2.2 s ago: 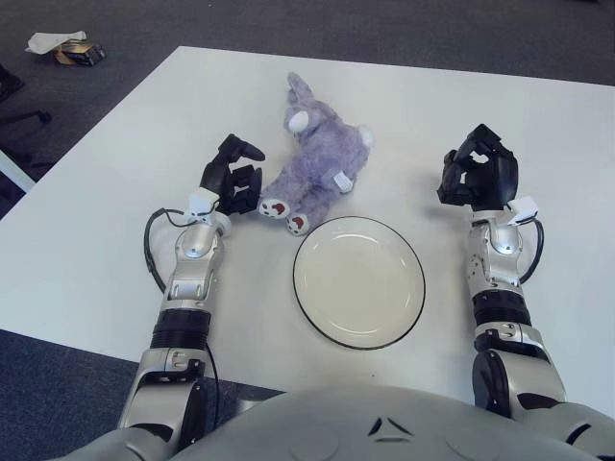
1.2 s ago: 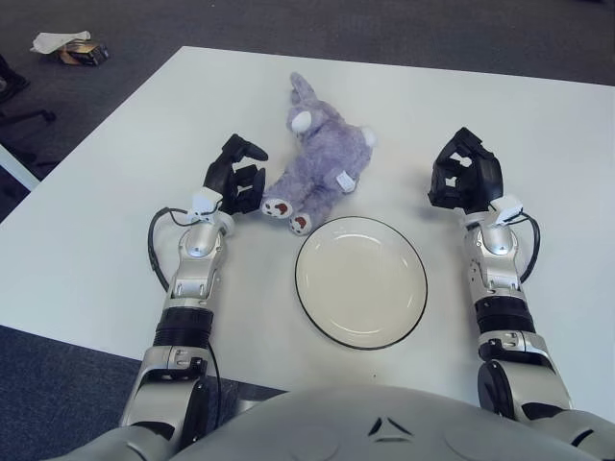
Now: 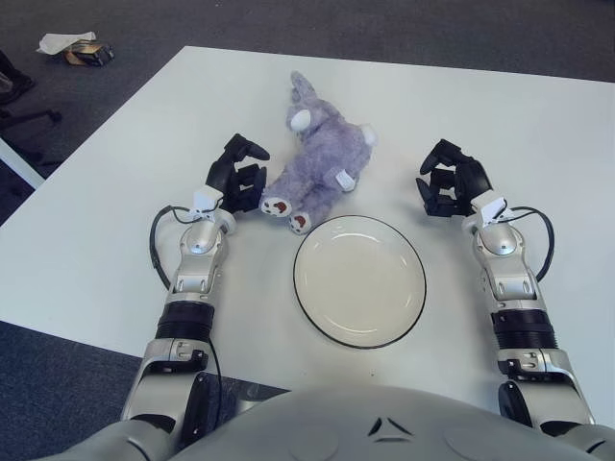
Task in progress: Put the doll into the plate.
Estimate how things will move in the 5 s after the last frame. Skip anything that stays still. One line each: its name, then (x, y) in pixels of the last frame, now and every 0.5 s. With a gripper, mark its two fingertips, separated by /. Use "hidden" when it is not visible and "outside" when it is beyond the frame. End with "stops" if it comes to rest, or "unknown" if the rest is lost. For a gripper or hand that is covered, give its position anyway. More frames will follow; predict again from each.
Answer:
left gripper: (264, 168)/(269, 158) (267, 168)/(271, 158) (268, 168)/(273, 158) (267, 166)/(274, 157) (271, 169)/(276, 150) (274, 174)/(273, 136) (275, 167)/(273, 127) (275, 162)/(278, 129) (275, 159)/(284, 132) (276, 157)/(289, 135) (279, 157)/(291, 137)
right gripper: (418, 179)/(421, 173) (411, 172)/(420, 162) (409, 168)/(418, 151) (406, 172)/(415, 153) (404, 178)/(414, 159) (403, 183)/(414, 164) (403, 184)/(414, 165) (404, 184)/(416, 164) (406, 183)/(418, 163) (404, 178)/(414, 151) (395, 166)/(403, 121)

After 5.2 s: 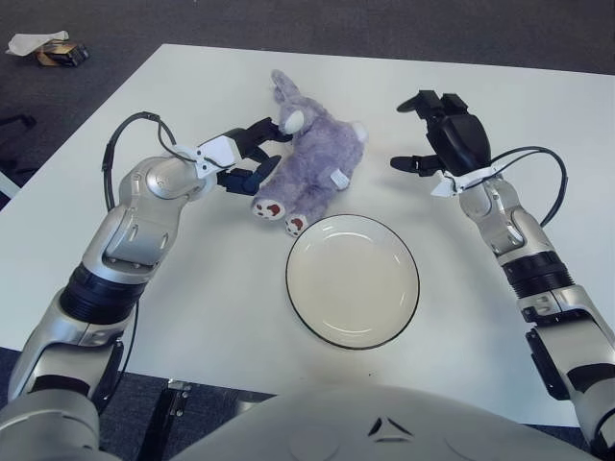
left gripper: (280, 157)/(292, 137) (282, 153)/(292, 136) (281, 145)/(289, 132) (278, 134)/(285, 126) (271, 128)/(283, 123) (263, 123)/(280, 121) (258, 119)/(278, 119) (255, 117)/(278, 118) (254, 117)/(278, 117) (257, 119)/(276, 117) (260, 122)/(277, 117)
right gripper: (391, 161)/(398, 109) (375, 166)/(372, 87) (368, 170)/(354, 78) (366, 175)/(342, 81) (367, 183)/(333, 97) (368, 191)/(324, 113) (364, 196)/(316, 124) (354, 195)/(311, 125) (345, 194)/(306, 127) (340, 191)/(304, 129) (336, 188)/(304, 132)

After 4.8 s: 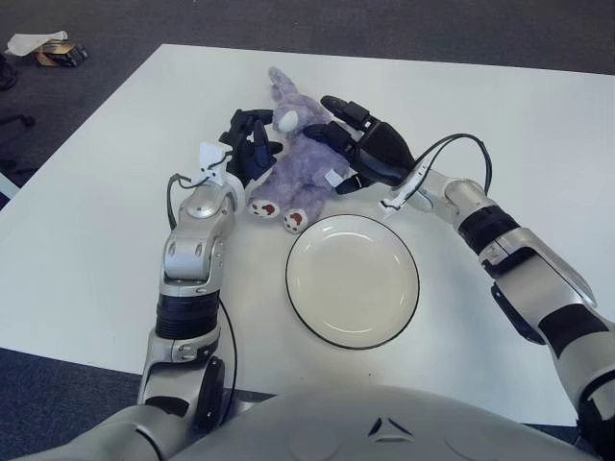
purple plush rabbit doll: (308, 156) (310, 156) (311, 156) (315, 153) (318, 150) (323, 146) (330, 135) (338, 125) (339, 120) (338, 125) (337, 133)
left gripper: (258, 121)/(276, 117) (260, 123)/(278, 116) (261, 125)/(279, 115) (262, 132)/(271, 109) (263, 139)/(264, 104) (264, 146)/(255, 99) (262, 152)/(245, 99) (259, 158)/(234, 99) (265, 177)/(250, 106) (263, 182)/(253, 104) (263, 182)/(255, 103)
right gripper: (336, 190)/(303, 131) (337, 185)/(309, 136) (340, 181)/(316, 142) (345, 178)/(323, 138) (349, 176)/(329, 133) (353, 173)/(337, 127) (357, 167)/(351, 115) (361, 161)/(364, 103) (362, 153)/(368, 109) (363, 153)/(370, 118) (369, 155)/(372, 128)

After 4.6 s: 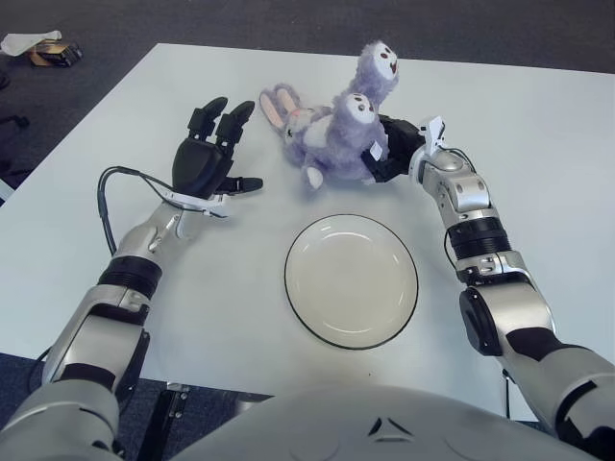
purple plush rabbit doll: (338, 126) (337, 134) (340, 138) (339, 138) (340, 139) (341, 140) (342, 141) (343, 142) (343, 144) stops
left gripper: (262, 182)/(254, 103) (263, 181)/(256, 103) (275, 174)/(272, 90) (289, 177)/(297, 90) (296, 184)/(309, 100) (300, 185)/(312, 105) (304, 184)/(314, 109) (308, 184)/(316, 112) (308, 180)/(317, 106) (307, 177)/(318, 98) (309, 176)/(316, 111)
right gripper: (363, 154)/(370, 120) (371, 156)/(373, 130) (375, 159)/(376, 133) (375, 159)/(375, 131) (376, 161)/(376, 131) (375, 163)/(375, 131) (375, 165)/(373, 132) (374, 168)/(370, 133) (374, 169)/(370, 135) (375, 171)/(370, 137) (378, 171)/(369, 140)

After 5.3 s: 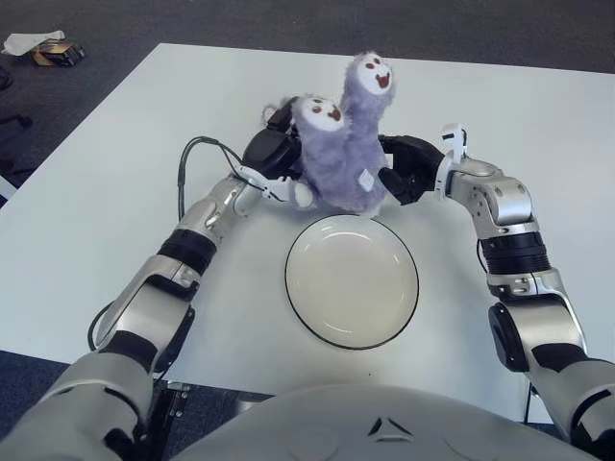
purple plush rabbit doll: (338, 148) (337, 155) (341, 164) (342, 168) (340, 168) (336, 164) (332, 161) (317, 157) (307, 152) (303, 142) (304, 141)
cream plate with dark rim: (352, 281) (352, 281) (352, 281) (352, 281) (351, 280) (351, 276) (350, 274) (348, 270) stops
left gripper: (310, 175)/(315, 119) (311, 174)/(330, 124) (320, 172)/(340, 132) (324, 171)/(344, 134) (321, 174)/(339, 134) (316, 175)/(333, 133) (312, 174)/(329, 132) (296, 170)/(313, 129) (285, 166)/(303, 126) (283, 158)/(299, 118) (284, 161)/(302, 121)
right gripper: (381, 171)/(368, 142) (381, 177)/(370, 149) (382, 179)/(371, 151) (383, 179)/(372, 152) (385, 177)/(373, 152) (391, 172)/(377, 154) (399, 168)/(383, 158) (414, 165)/(402, 158) (423, 159)/(414, 156) (424, 148)/(416, 148) (421, 142)/(413, 141)

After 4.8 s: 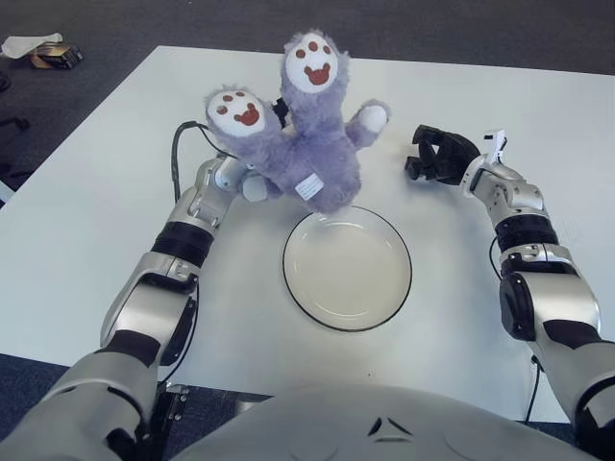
purple plush rabbit doll: (302, 137) (307, 147) (315, 182) (326, 220) (334, 234) (340, 243) (345, 244) (352, 245) (364, 247) (370, 249) (365, 252)
left gripper: (283, 158)/(299, 117) (286, 165)/(306, 126) (298, 187)/(325, 141) (313, 204)/(351, 161) (319, 214)/(359, 175) (324, 220)/(366, 186) (324, 222)/(366, 187) (327, 223)/(368, 188) (325, 229)/(371, 189) (321, 236)/(374, 192) (317, 239)/(379, 195)

